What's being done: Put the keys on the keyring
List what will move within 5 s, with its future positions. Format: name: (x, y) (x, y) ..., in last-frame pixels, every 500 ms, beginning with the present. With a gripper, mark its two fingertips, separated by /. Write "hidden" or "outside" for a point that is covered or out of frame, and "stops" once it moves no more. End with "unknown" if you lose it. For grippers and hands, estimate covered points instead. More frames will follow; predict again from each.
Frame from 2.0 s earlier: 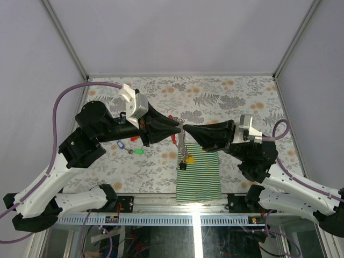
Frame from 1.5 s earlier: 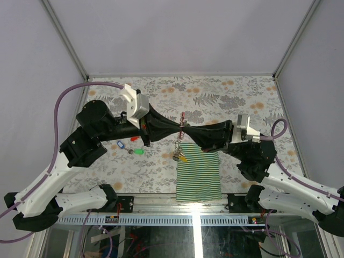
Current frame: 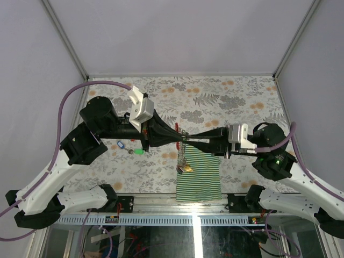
metal keyring holder with red handle: (181, 144) (181, 145) (188, 146) (193, 146) (191, 144) (190, 141) (188, 140) (187, 138) (184, 137) (181, 136) (184, 139)
robot's left gripper: (184, 136)/(184, 136) (181, 134)/(181, 137) (171, 130)/(173, 136) (175, 130)/(179, 138) (173, 128)/(176, 136) (173, 125)/(175, 133) (176, 122)/(177, 130) (182, 125)/(182, 133) (184, 127)/(184, 132) (185, 127)/(185, 131) (186, 129)/(186, 129)
robot's right gripper: (182, 140)/(183, 137) (181, 138)/(181, 138) (190, 138)/(190, 138) (193, 137)/(193, 137) (192, 134)/(192, 134) (188, 133)/(188, 133) (189, 128)/(189, 128) (189, 130)/(189, 130) (187, 130)/(187, 130) stops

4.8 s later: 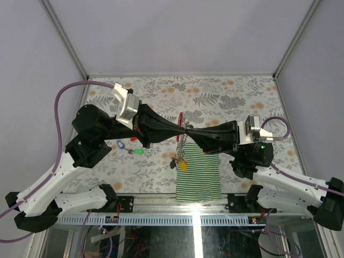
metal keyring holder with red handle: (182, 135) (187, 144) (184, 145) (179, 150) (179, 154) (180, 155) (179, 156) (180, 155) (182, 154) (183, 152) (183, 151)
robot's left gripper: (185, 129)/(185, 129) (185, 130)/(185, 130) (189, 130)/(189, 130) (184, 136)/(184, 136) (183, 140)/(183, 140) (183, 143)/(183, 143) (182, 146)/(182, 146) (163, 131)/(166, 146) (162, 127)/(170, 146) (175, 128)/(180, 145) (180, 138)/(180, 141)
robot's right gripper: (187, 129)/(187, 129) (192, 134)/(193, 128) (197, 137)/(200, 125) (191, 148)/(192, 137) (189, 145)/(191, 135) (185, 147)/(185, 142) (183, 146)/(183, 146) (181, 147)/(181, 147) (184, 143)/(184, 143) (189, 140)/(189, 140) (189, 139)/(189, 139)

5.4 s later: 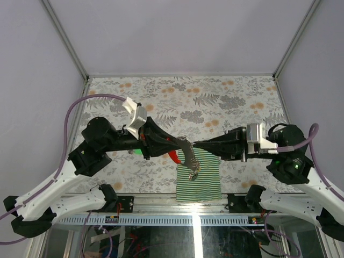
metal keyring holder with red handle: (185, 153) (189, 159) (190, 160) (191, 163) (191, 163) (191, 164) (190, 165) (190, 165) (188, 163) (188, 160) (188, 160)
robot's left gripper: (182, 142)/(182, 144) (189, 146)/(189, 148) (191, 149)/(190, 151) (192, 152)/(191, 154) (193, 152)/(193, 154) (192, 153)/(192, 156) (192, 154)/(191, 156) (192, 153)/(191, 155) (190, 152)/(190, 154) (189, 138)/(189, 149) (185, 132)/(188, 148)
robot's right gripper: (192, 143)/(192, 143) (198, 151)/(198, 151) (202, 152)/(202, 152) (203, 154)/(203, 154) (204, 153)/(204, 153) (201, 156)/(201, 156) (200, 160)/(200, 160) (200, 160)/(200, 160) (198, 155)/(198, 155) (201, 147)/(201, 147) (201, 145)/(201, 145)

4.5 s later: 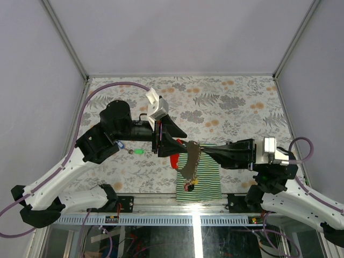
metal keyring holder with red handle: (188, 160) (188, 160) (188, 160) (190, 153) (193, 147) (193, 146) (187, 147) (191, 143) stops
robot's left gripper: (188, 138)/(189, 149) (185, 132)/(188, 148) (183, 127)/(188, 149) (180, 124)/(188, 144) (179, 117)/(191, 135) (176, 123)/(181, 142) (183, 125)/(184, 138) (185, 128)/(185, 136) (189, 130)/(189, 136) (190, 131)/(190, 135) (190, 133)/(190, 135)
robot's right gripper: (201, 146)/(201, 146) (201, 145)/(201, 145) (200, 145)/(200, 145) (199, 143)/(199, 143) (191, 137)/(191, 137) (194, 137)/(194, 137) (190, 137)/(190, 137) (193, 135)/(193, 135) stops

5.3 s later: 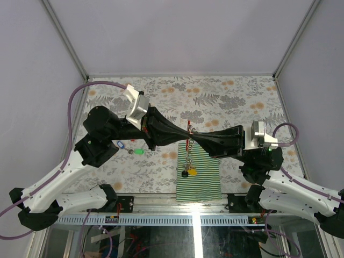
metal keyring holder with red handle: (189, 143) (185, 142) (188, 140) (182, 156) (183, 156) (185, 155) (188, 155) (198, 153) (199, 156) stops
robot's left gripper: (190, 134)/(190, 134) (186, 133)/(186, 133) (186, 133)/(186, 133) (184, 144)/(184, 144) (185, 146)/(185, 146) (184, 147)/(184, 147) (173, 132)/(180, 146) (148, 129)/(160, 132) (118, 137)/(129, 131) (111, 140)/(118, 135) (114, 140)/(119, 136)
robot's right gripper: (192, 133)/(192, 133) (198, 138)/(200, 130) (194, 142)/(196, 132) (187, 150)/(188, 141) (185, 148)/(186, 145) (185, 148)/(185, 148) (192, 148)/(192, 148) (203, 147)/(203, 147) (201, 150)/(201, 150) (200, 152)/(200, 152) (200, 154)/(200, 154)

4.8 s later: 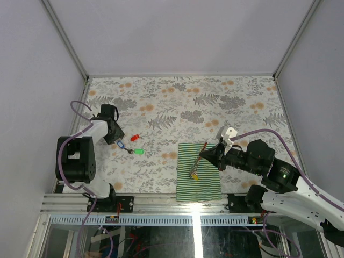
metal keyring holder with red handle: (198, 157) (197, 159) (197, 159) (196, 159) (197, 158) (197, 156) (198, 149) (197, 143) (198, 138) (206, 128) (205, 132)
key with blue tag: (120, 144) (120, 144) (120, 144) (120, 143) (121, 138) (141, 127) (173, 124) (180, 132) (183, 134) (188, 126) (192, 122)
robot's left gripper: (114, 141)/(119, 137) (114, 139)/(118, 135) (115, 141)/(119, 137) (116, 141)/(117, 140) (115, 135)/(115, 135) (142, 115)/(142, 115) (176, 119)/(176, 119) (182, 127)/(182, 127) (183, 127)/(183, 127) (190, 118)/(190, 118) (194, 114)/(194, 114)
robot's right gripper: (200, 154)/(200, 154) (199, 153)/(199, 153) (199, 153)/(199, 153) (198, 154)/(198, 154) (199, 154)/(199, 154) (200, 152)/(200, 152) (199, 142)/(199, 142) (197, 140)/(197, 140) (197, 134)/(197, 134) (207, 116)/(207, 116) (210, 119)/(210, 119)

